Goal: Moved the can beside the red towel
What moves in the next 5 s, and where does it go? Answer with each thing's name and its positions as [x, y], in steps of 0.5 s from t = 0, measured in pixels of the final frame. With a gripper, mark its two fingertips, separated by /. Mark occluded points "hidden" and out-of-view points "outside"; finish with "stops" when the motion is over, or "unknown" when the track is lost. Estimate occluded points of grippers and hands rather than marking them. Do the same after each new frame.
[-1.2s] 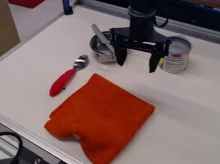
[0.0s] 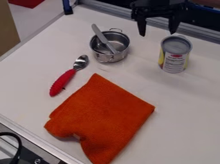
tin can with yellow and white label: [175, 54] [175, 54] [175, 54] [175, 54] [177, 55] [181, 61] [187, 77] [190, 93] [188, 111] [179, 125] [171, 137]
black robot gripper: [143, 36]/[172, 34] [148, 31]/[174, 24] [149, 34]/[174, 27] [150, 37]/[173, 30] [155, 43]/[177, 36] [164, 55]/[188, 49] [169, 72]/[196, 69] [171, 85]/[202, 86] [171, 98]/[205, 105] [162, 109]/[197, 122] [157, 118]/[192, 135]

